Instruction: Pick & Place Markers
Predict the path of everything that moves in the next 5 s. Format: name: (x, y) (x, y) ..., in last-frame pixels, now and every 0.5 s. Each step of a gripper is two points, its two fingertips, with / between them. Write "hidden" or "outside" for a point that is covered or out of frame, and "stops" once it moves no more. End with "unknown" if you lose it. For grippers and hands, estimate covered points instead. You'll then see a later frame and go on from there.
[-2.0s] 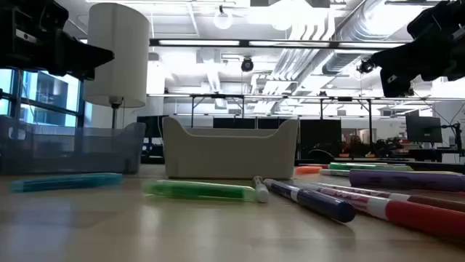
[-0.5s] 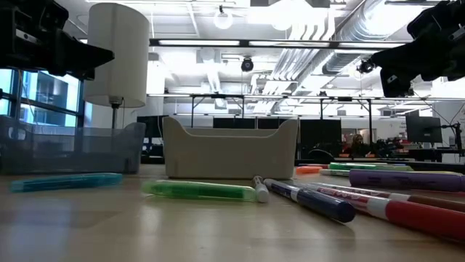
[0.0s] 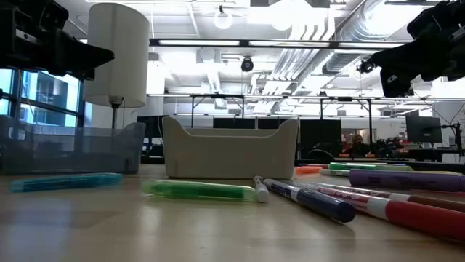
blue translucent highlighter: (66, 182) (66, 182) (66, 182) (66, 182) (66, 182) (66, 182) (66, 182) (66, 182) (63, 180) (89, 101) (104, 63)
robot's left gripper: (111, 58)/(111, 58) (111, 58)/(111, 58) (111, 34)/(111, 34) (153, 11)/(153, 11) (140, 14)/(140, 14) (98, 64)/(98, 64) (72, 146)/(77, 145) (77, 182)/(85, 185) (73, 196)/(74, 197) (115, 85)/(115, 84) (108, 76)/(108, 76)

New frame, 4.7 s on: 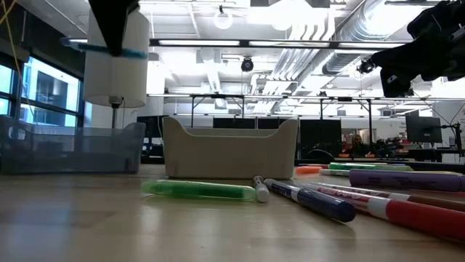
blue translucent highlighter: (108, 50) (102, 72) (96, 94) (91, 116) (81, 167) stops
robot's left gripper: (119, 61)/(119, 60) (97, 98)/(96, 98) (97, 117)/(97, 118) (94, 118)/(96, 118) (95, 111)/(105, 106) (164, 57)/(173, 42) (166, 35)/(166, 34) (124, 30)/(124, 30) (130, 37)/(130, 37) (135, 42)/(135, 42) (135, 42)/(135, 42)
robot's right gripper: (373, 57)/(373, 58) (373, 58)/(373, 58) (373, 57)/(373, 58) (373, 57)/(373, 58) (373, 57)/(373, 58) (375, 55)/(375, 55) (338, 35)/(338, 35) (334, 80)/(335, 80) (324, 124)/(326, 124) (317, 155)/(317, 155) (309, 156)/(310, 156)

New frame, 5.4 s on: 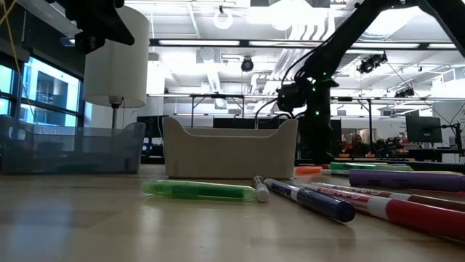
gray and black marker: hidden hidden (324, 146) (268, 115) hidden hidden hidden hidden hidden hidden hidden
robot's left gripper: (133, 41)/(133, 41) (133, 41)/(133, 41) (133, 41)/(133, 41) (133, 41)/(133, 41) (131, 39)/(131, 39) (134, 50)/(137, 37) (146, 51)/(154, 33) (69, 54)/(81, 26) outside outside outside
robot's right gripper: (323, 171)/(323, 170) (323, 171)/(323, 170) (313, 137)/(313, 137) (243, 90)/(244, 91) (236, 116)/(238, 116) (278, 86)/(279, 86) (351, 65)/(351, 65) (373, 63)/(373, 63) (369, 60)/(369, 60) (364, 60)/(364, 60) (360, 60)/(360, 60)

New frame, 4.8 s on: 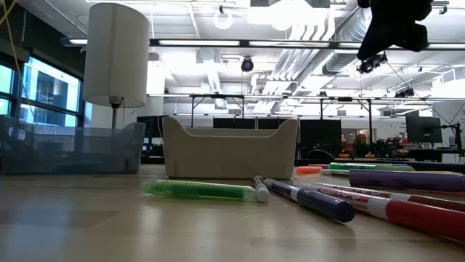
robot's left gripper: outside outside outside outside (208, 72)/(205, 72) (231, 110)/(231, 107) (216, 74)/(216, 73) (139, 70)/(139, 70) (132, 66)/(132, 66) (139, 70)/(139, 70) (140, 72)/(140, 72)
robot's right gripper: (359, 60)/(359, 60) (361, 61)/(361, 61) (361, 62)/(361, 62) (366, 61)/(366, 61) (373, 59)/(373, 59) (385, 53)/(385, 53) (374, 48)/(374, 48) (323, 22)/(323, 22) (286, 64)/(286, 64) (329, 127)/(332, 127) (334, 148)/(336, 148)

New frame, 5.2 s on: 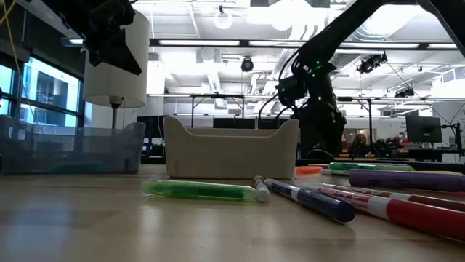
robot's right gripper: (335, 153)/(337, 153) (334, 157)/(335, 156) (327, 158)/(329, 157) (324, 158)/(326, 157) (324, 158)/(326, 157) (324, 158)/(326, 157) (341, 175)/(343, 173) (330, 170)/(332, 169) (328, 169)/(329, 169) stops

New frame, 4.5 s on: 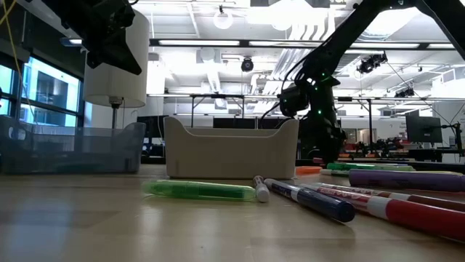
robot's left gripper: (140, 72)/(140, 71) (140, 72)/(140, 71) (140, 71)/(140, 71) (140, 71)/(140, 71) (140, 71)/(140, 71) (140, 71)/(140, 71) (140, 71)/(140, 71) (140, 72)/(140, 72) (139, 71)/(140, 70) (138, 75)/(142, 68) (155, 68)/(154, 60)
robot's right gripper: (328, 168)/(330, 168) (328, 166)/(329, 166) (327, 162)/(328, 162) (330, 162)/(331, 161) (341, 159)/(348, 156) (356, 170)/(362, 167) (350, 165)/(351, 165) (272, 91)/(272, 91) (233, 101)/(235, 101) (270, 98)/(275, 98) (332, 78)/(335, 80)

